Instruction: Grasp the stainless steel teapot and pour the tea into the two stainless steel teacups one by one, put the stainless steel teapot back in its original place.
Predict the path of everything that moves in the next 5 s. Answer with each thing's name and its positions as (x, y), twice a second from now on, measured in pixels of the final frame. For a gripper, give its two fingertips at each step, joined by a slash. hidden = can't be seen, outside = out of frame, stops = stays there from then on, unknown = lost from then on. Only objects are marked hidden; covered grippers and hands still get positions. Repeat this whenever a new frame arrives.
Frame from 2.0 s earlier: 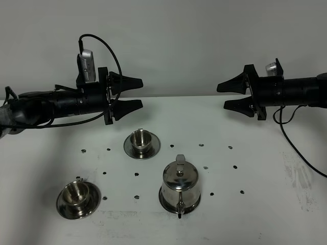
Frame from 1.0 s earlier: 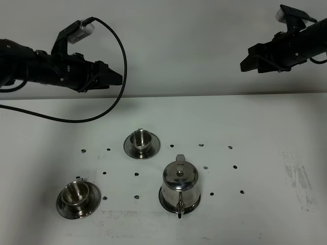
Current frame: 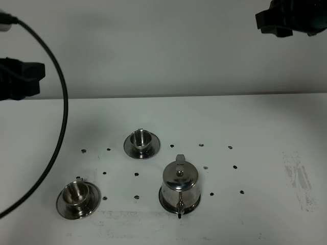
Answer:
right gripper: (261, 28)/(262, 31) (232, 88)/(233, 94) (212, 102)/(214, 108) (210, 100)/(212, 106) (209, 104)/(211, 110) (204, 119)/(205, 123) (189, 128)/(191, 131) (176, 133)/(178, 136) (170, 144)/(172, 146) (170, 151)/(172, 154) (172, 152)/(174, 155)

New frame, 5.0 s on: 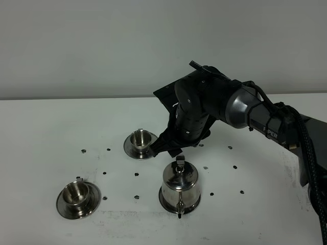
stainless steel teapot: (180, 186) (182, 186) (184, 187) (185, 188) (185, 188) (185, 188) (185, 188) (188, 191) stops
large steel saucer: (179, 197) (181, 197) (183, 198) (184, 198) (184, 198) (185, 198) (185, 198) (187, 200) stops
right gripper: (172, 153)/(174, 155) (178, 155)/(180, 157) (189, 158)/(191, 160) (189, 141)/(191, 143) (189, 129)/(191, 132) (192, 150)/(194, 153) (193, 162)/(195, 165) (205, 177)/(207, 179) (209, 162)/(211, 165) (212, 161)/(214, 164) (214, 181)/(216, 185)

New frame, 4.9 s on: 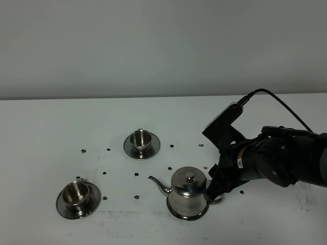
right gripper: (214, 181)/(216, 185) (214, 185)/(216, 189) (210, 191)/(212, 195) (208, 194)/(210, 198) (208, 183)/(211, 188) (201, 187)/(205, 192) (195, 198)/(202, 201) (193, 206)/(203, 207) (192, 212)/(203, 210) (194, 212)/(204, 210) (198, 211)/(204, 208)

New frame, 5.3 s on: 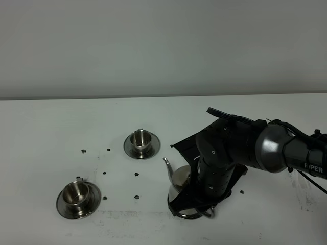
stainless steel teapot: (188, 191) (187, 186) (186, 180) (179, 162) (173, 140) (177, 130) (182, 138) (179, 133) (178, 129) (179, 126) (180, 123)
right gripper: (202, 209)/(205, 207) (202, 204)/(205, 202) (201, 200)/(204, 198) (197, 180)/(200, 177) (193, 154)/(195, 151) (200, 138)/(201, 135) (205, 139)/(206, 137) (201, 130)/(202, 127) (199, 121)/(199, 119) (199, 117)/(199, 115) (198, 113)/(198, 111)

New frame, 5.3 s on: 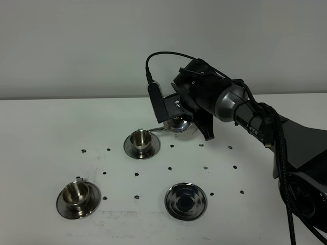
stainless steel teapot: (180, 121) (179, 118) (178, 117) (178, 115) (176, 115) (177, 114) (178, 113) (178, 112) (177, 112) (175, 115) (172, 119)
right gripper: (198, 111)/(198, 108) (197, 107)/(196, 104) (195, 104)/(195, 102) (195, 102)/(194, 99) (192, 102)/(192, 99) (193, 101)/(192, 98) (194, 99)/(193, 97) (193, 99)/(193, 96) (192, 98)/(192, 96) (191, 102)/(190, 99) (189, 107)/(189, 104)

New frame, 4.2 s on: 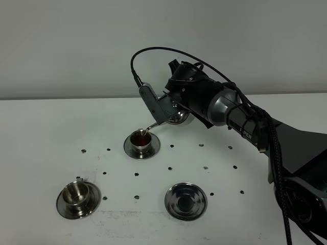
stainless steel teapot: (177, 112) (174, 116) (171, 120) (173, 115) (182, 108) (184, 114) (185, 123) (184, 132) (159, 145) (135, 159) (110, 173)
right gripper: (192, 98)/(192, 95) (190, 103)/(190, 101) (189, 108)/(188, 106) (194, 110)/(193, 107) (202, 120)/(204, 117) (203, 129)/(205, 126) (202, 137)/(205, 135) (201, 146)/(203, 143) (179, 153)/(180, 150) (157, 160)/(157, 157) (134, 167)/(134, 164)

